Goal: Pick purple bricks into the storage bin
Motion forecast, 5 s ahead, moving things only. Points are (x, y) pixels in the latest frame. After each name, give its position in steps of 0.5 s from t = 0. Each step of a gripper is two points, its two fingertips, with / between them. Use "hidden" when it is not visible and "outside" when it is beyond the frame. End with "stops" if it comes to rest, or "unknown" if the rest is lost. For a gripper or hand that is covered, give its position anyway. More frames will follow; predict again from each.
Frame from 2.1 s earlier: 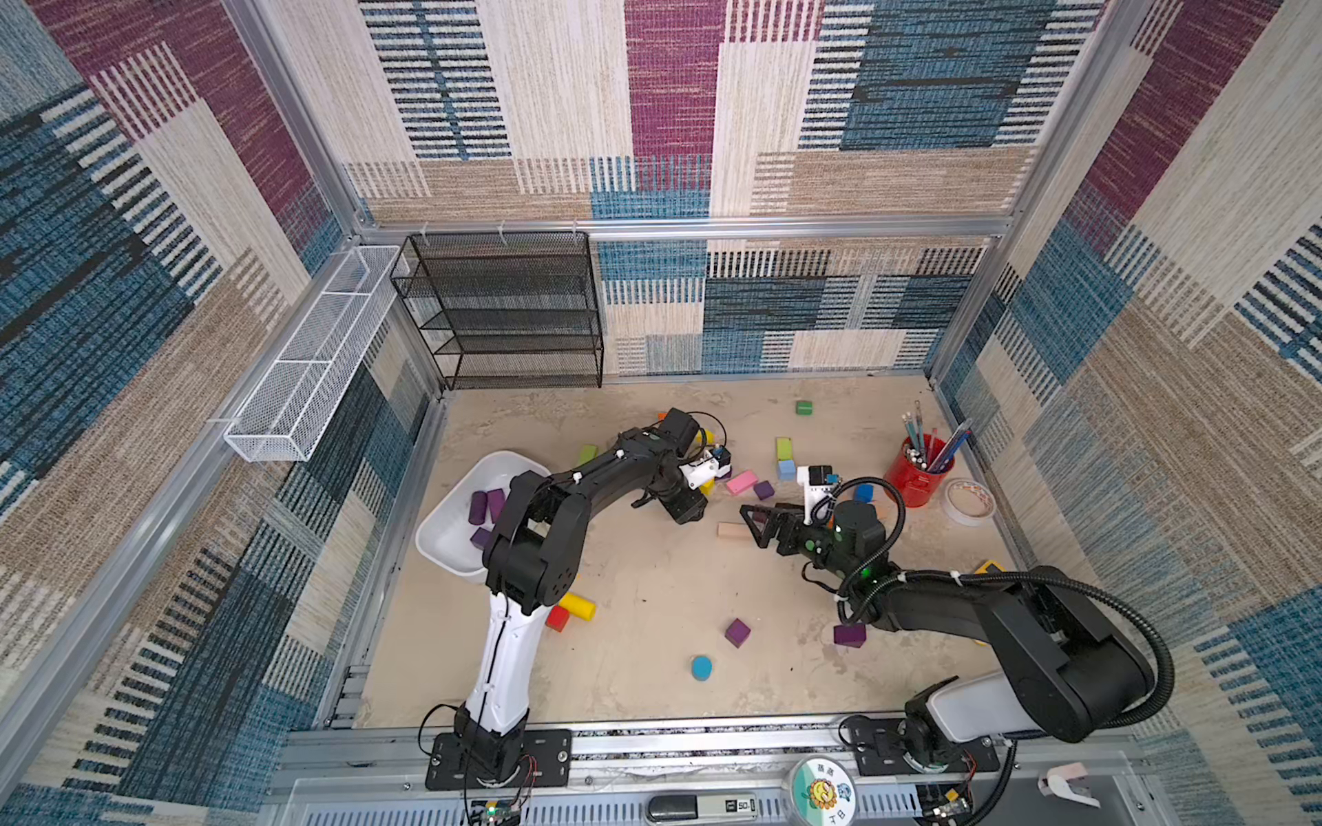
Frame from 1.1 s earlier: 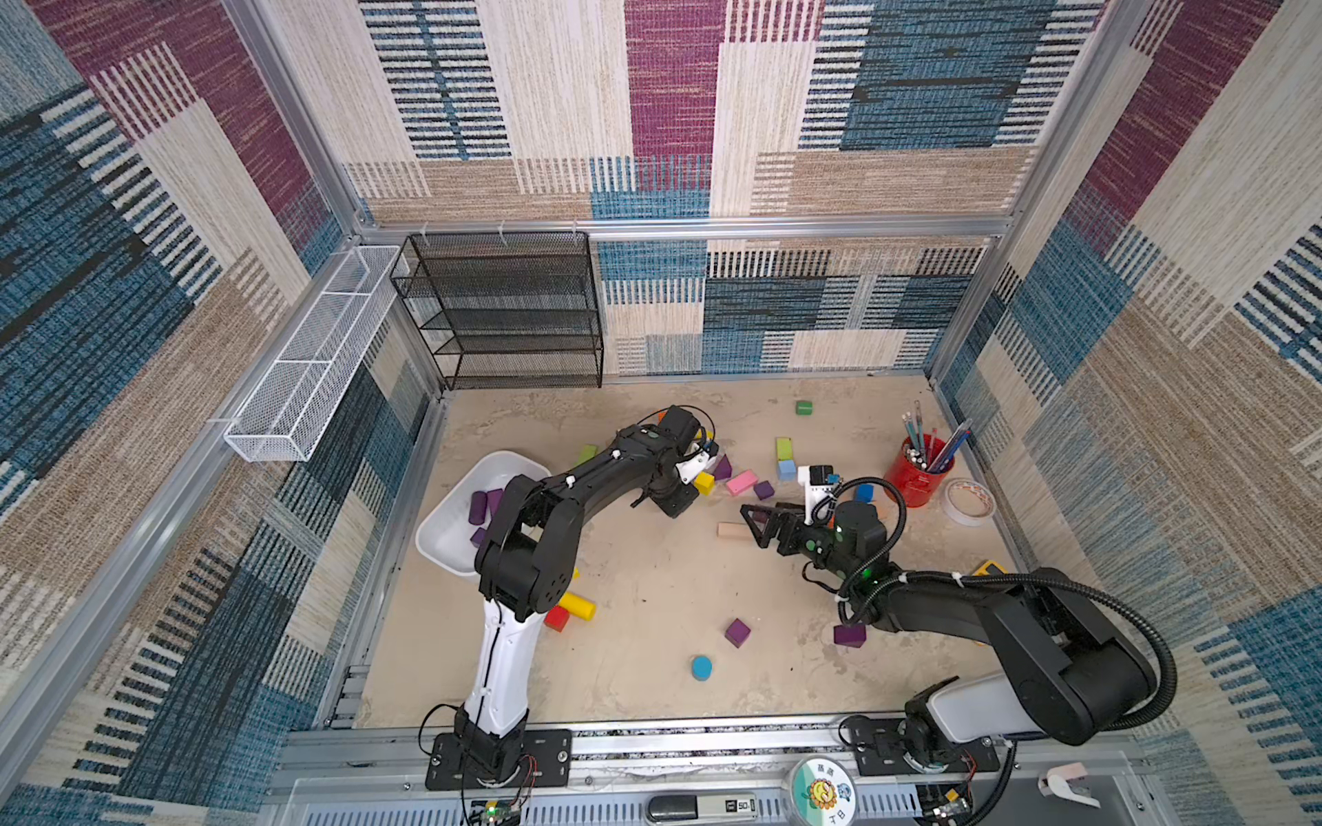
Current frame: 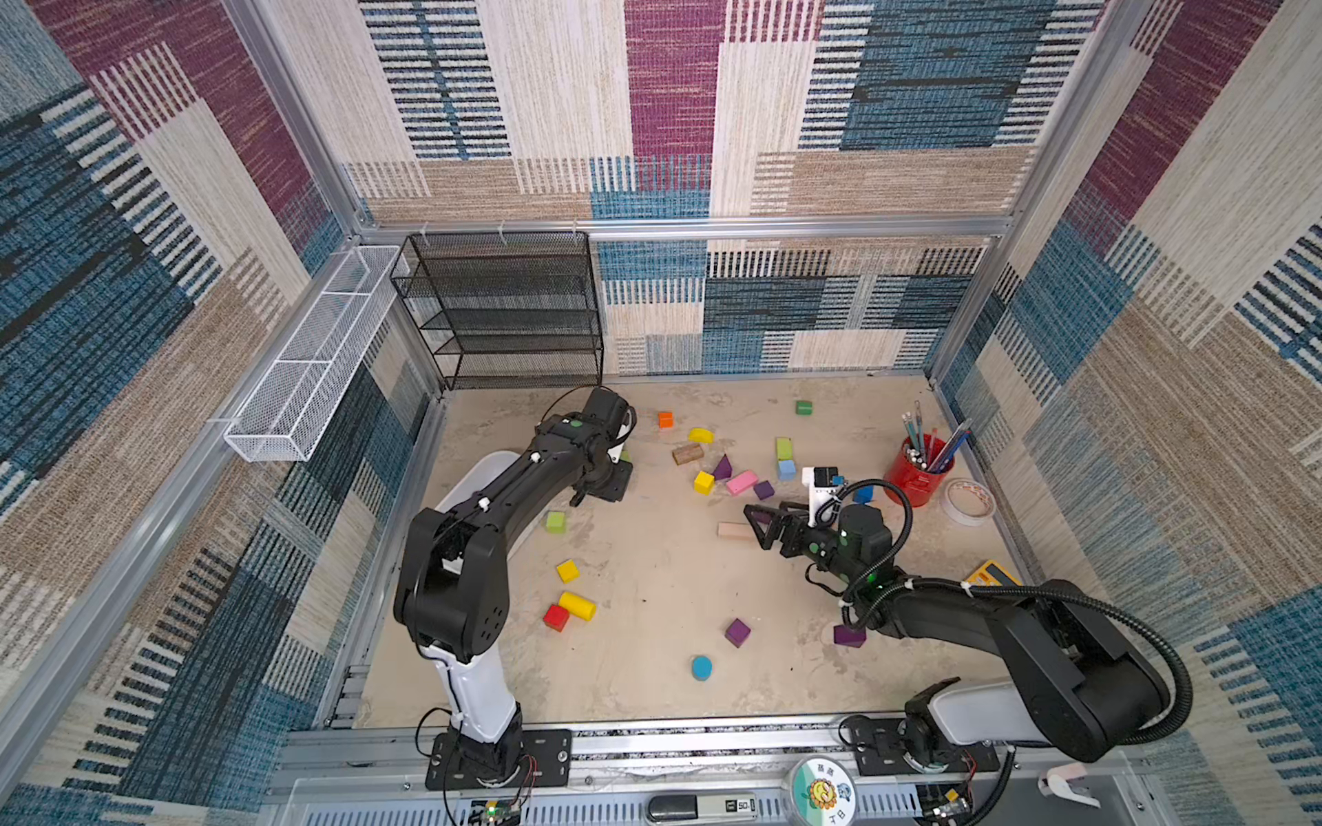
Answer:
robot's left gripper: (599, 485)/(614, 490) (532, 485)/(550, 485) (478, 494)/(495, 489) (473, 509)/(489, 502) (467, 518)/(483, 511) (464, 525)/(481, 518) (460, 526)/(485, 516) (471, 504)/(505, 494) (537, 491)/(570, 487) (588, 495)/(619, 493) (609, 499)/(639, 498)
robot's right gripper: (746, 509)/(779, 506) (745, 509)/(778, 505) (741, 512)/(775, 507) (737, 512)/(771, 507) (736, 513)/(770, 507) (736, 512)/(771, 506) (737, 510)/(773, 504) (738, 509)/(774, 504) (745, 506)/(784, 504) (751, 509)/(794, 510) (760, 500)/(805, 507)

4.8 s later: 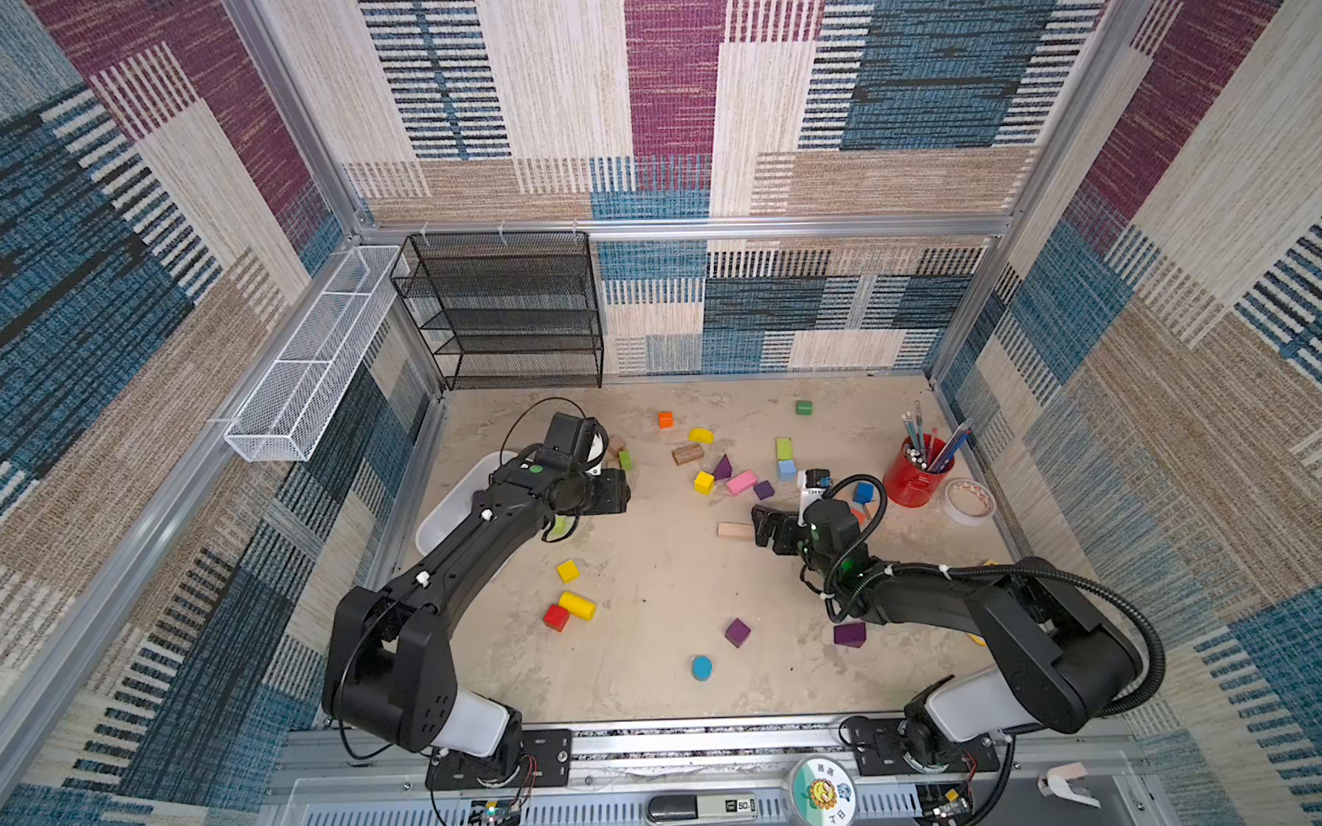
white storage bin: (485, 514) (485, 514) (485, 514) (485, 514) (485, 514) (485, 514) (485, 514) (485, 514) (482, 520) (475, 516) (521, 509)
robot's left gripper: (599, 497)/(629, 494) (621, 502)/(651, 501) (595, 486)/(628, 485) (564, 482)/(596, 480) (535, 485)/(567, 484) (518, 500)/(549, 505) (509, 514)/(536, 518) (519, 529)/(530, 531) (512, 529)/(516, 529) (506, 518)/(510, 519) (534, 504)/(538, 506)
robot's right gripper: (754, 510)/(799, 513) (770, 499)/(818, 511) (759, 499)/(808, 511) (755, 505)/(804, 515) (754, 511)/(804, 517) (737, 516)/(784, 515) (721, 513)/(765, 508) (721, 514)/(765, 509) (724, 516)/(767, 510) (726, 510)/(770, 506) (733, 504)/(779, 503)

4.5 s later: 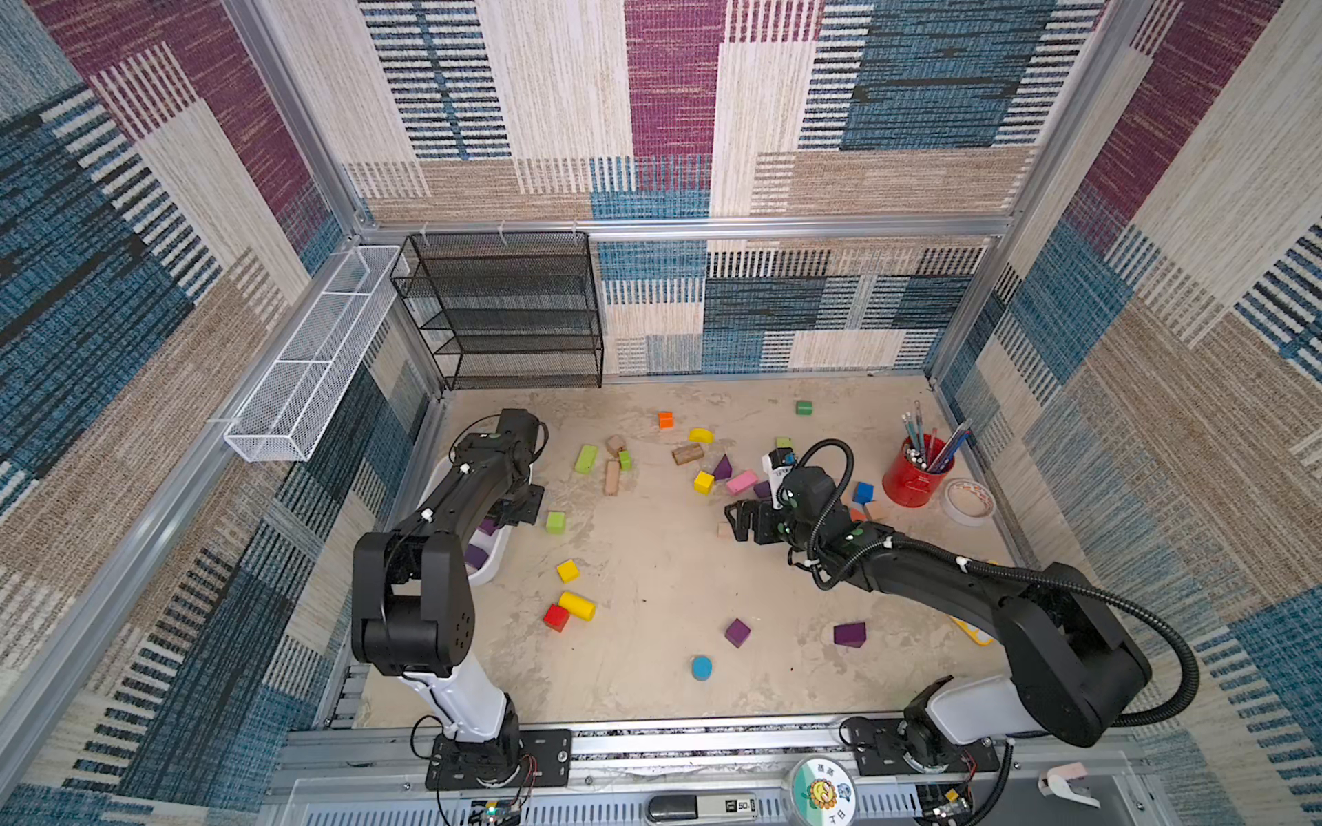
white storage bin: (475, 516) (521, 509) (566, 501) (612, 513) (637, 532) (645, 541) stops
robot's left gripper: (506, 518)/(510, 519) (534, 504)/(538, 506) (600, 515)/(603, 517) (652, 544)/(654, 547) (667, 563)/(669, 566) (673, 567)/(678, 574) (667, 538)/(684, 560) (648, 498)/(680, 522) (618, 486)/(661, 508) stops
robot's right gripper: (726, 510)/(770, 506) (733, 504)/(779, 503) (757, 483)/(805, 491) (784, 473)/(832, 485) (790, 471)/(839, 484) (789, 472)/(838, 485) (785, 465)/(834, 476) (765, 454)/(814, 461) (729, 451)/(777, 457) (708, 437)/(755, 449) (705, 440)/(748, 455)

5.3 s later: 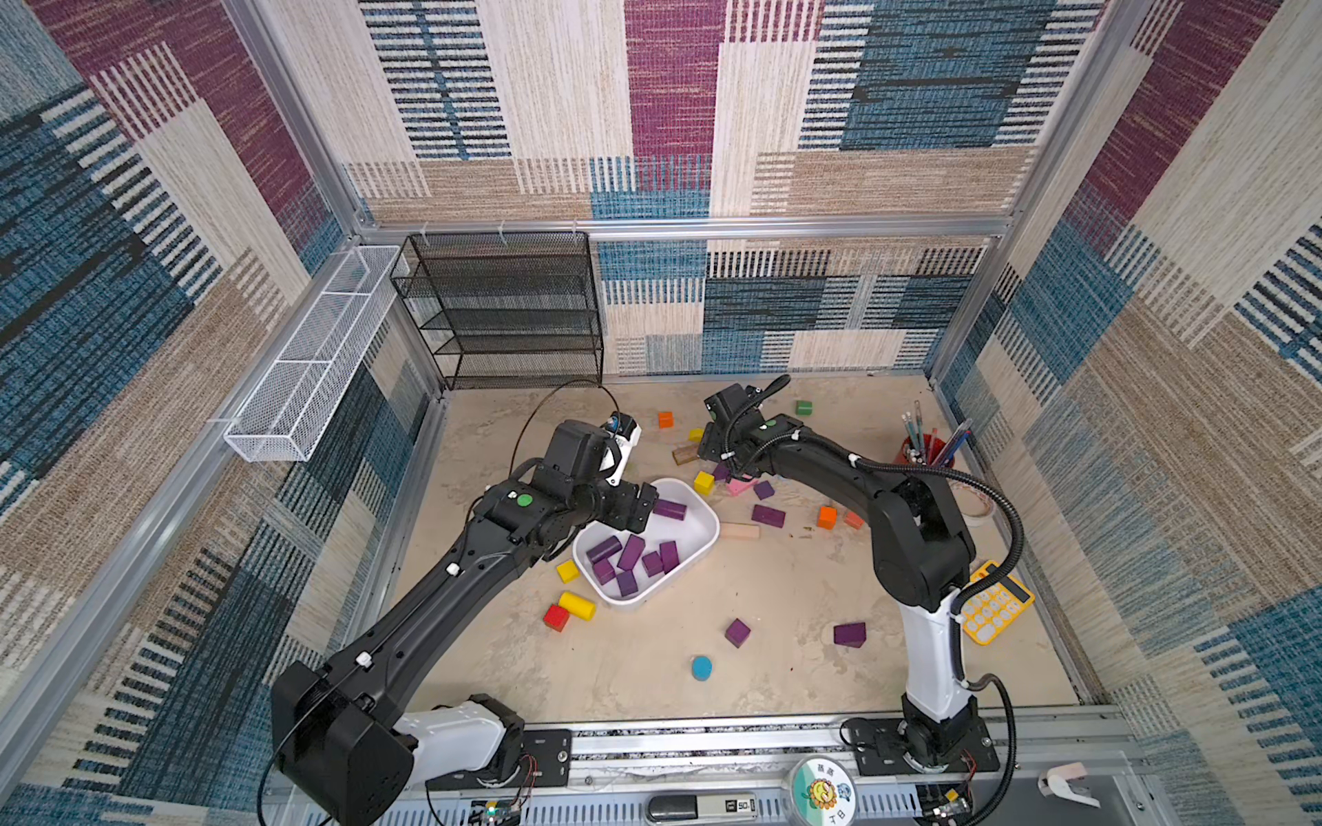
robot's left gripper: (608, 478)/(656, 497) (608, 478)/(655, 495) (610, 478)/(657, 495) (612, 479)/(658, 496) (611, 479)/(656, 495) (611, 480)/(656, 495) (598, 478)/(643, 490) (572, 473)/(618, 478) (539, 470)/(584, 466) (529, 472)/(573, 463) (525, 468)/(567, 458)
robot's right gripper: (707, 444)/(743, 456) (709, 453)/(738, 463) (708, 458)/(734, 467) (708, 458)/(730, 465) (714, 463)/(734, 469) (718, 462)/(733, 466) (722, 449)/(737, 453) (717, 454)/(734, 456) (684, 485)/(702, 485) (659, 513)/(677, 510) (640, 524)/(658, 520)

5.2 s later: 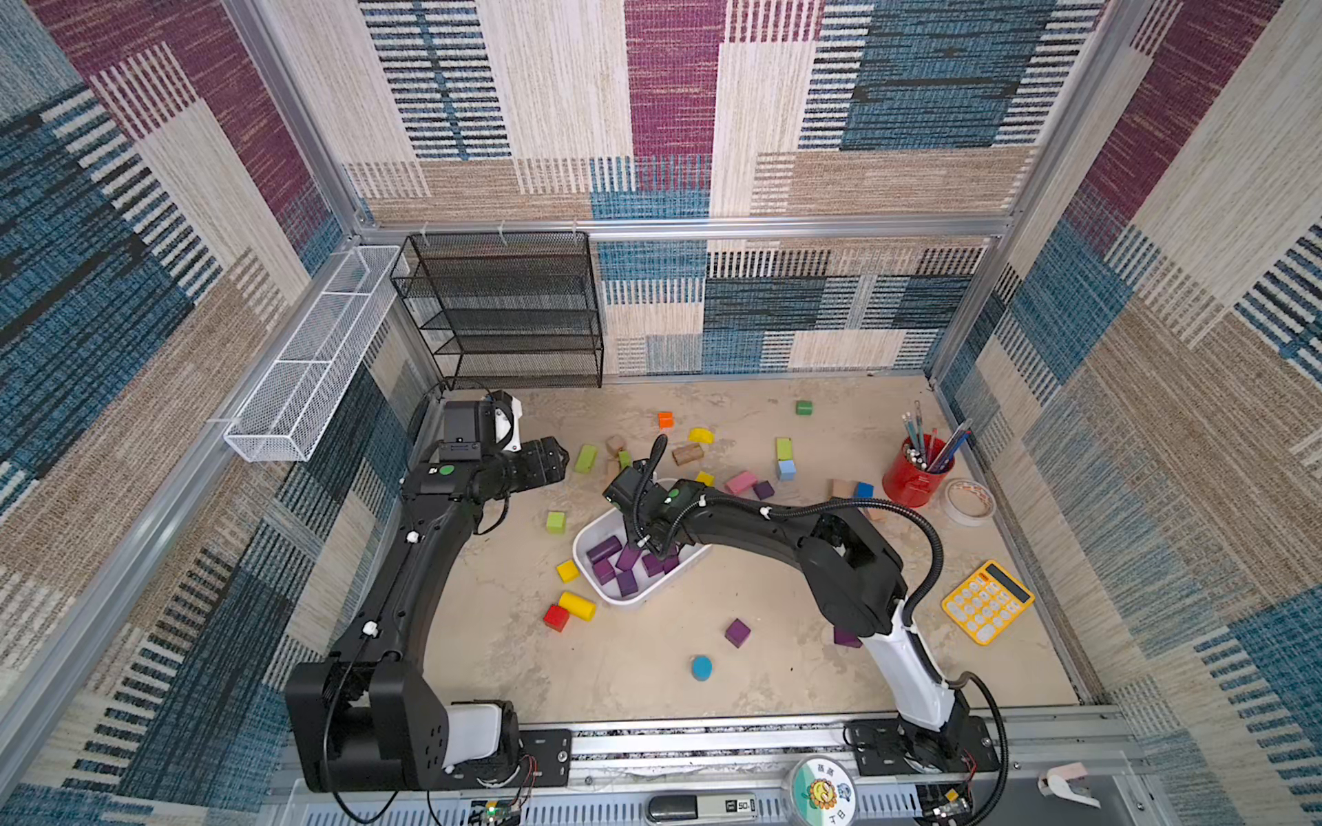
robot's left gripper: (525, 468)/(566, 456) (525, 467)/(565, 454) (526, 468)/(566, 455) (528, 467)/(567, 454) (545, 470)/(585, 459) (576, 475)/(617, 470) (607, 484)/(649, 486) (618, 487)/(659, 493) (609, 481)/(652, 490) stops
robot's right gripper: (640, 530)/(658, 526) (642, 538)/(667, 532) (638, 522)/(675, 515) (661, 519)/(705, 511) (690, 521)/(740, 517) (737, 540)/(790, 543) (766, 538)/(816, 549) (748, 508)/(794, 519) stops

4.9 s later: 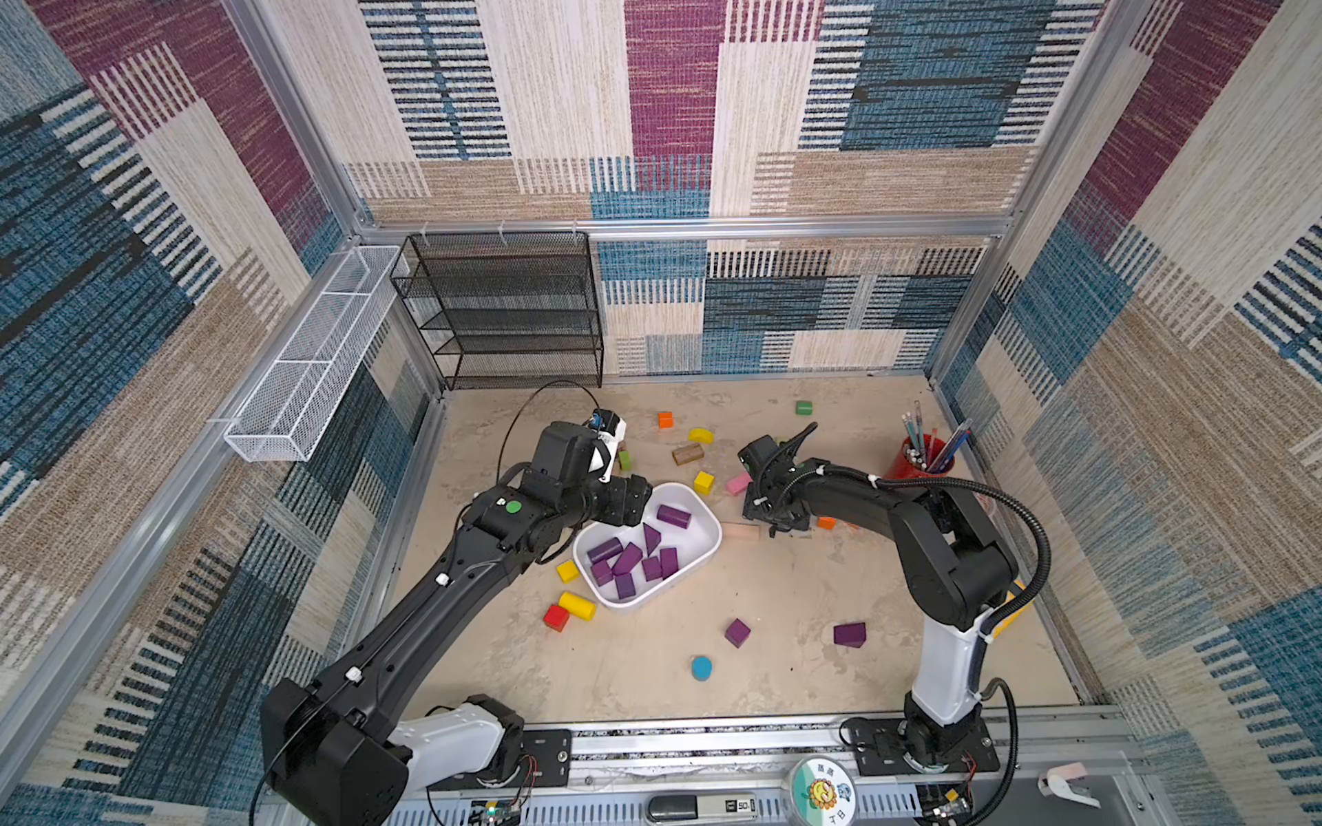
purple rectangular brick: (768, 516) hidden hidden hidden hidden hidden hidden hidden hidden hidden (671, 539)
robot's left gripper: (607, 480)/(651, 490) (607, 480)/(650, 490) (607, 481)/(650, 491) (588, 475)/(631, 480) (570, 473)/(612, 473) (559, 472)/(603, 470) stops
robot's right gripper: (756, 508)/(792, 516) (756, 509)/(786, 515) (754, 509)/(785, 512) (750, 495)/(782, 497) (711, 487)/(745, 485) (667, 507)/(699, 502) (655, 515)/(686, 509) (654, 520)/(685, 514) (650, 517)/(683, 511) (646, 518)/(687, 510) (652, 507)/(698, 498)

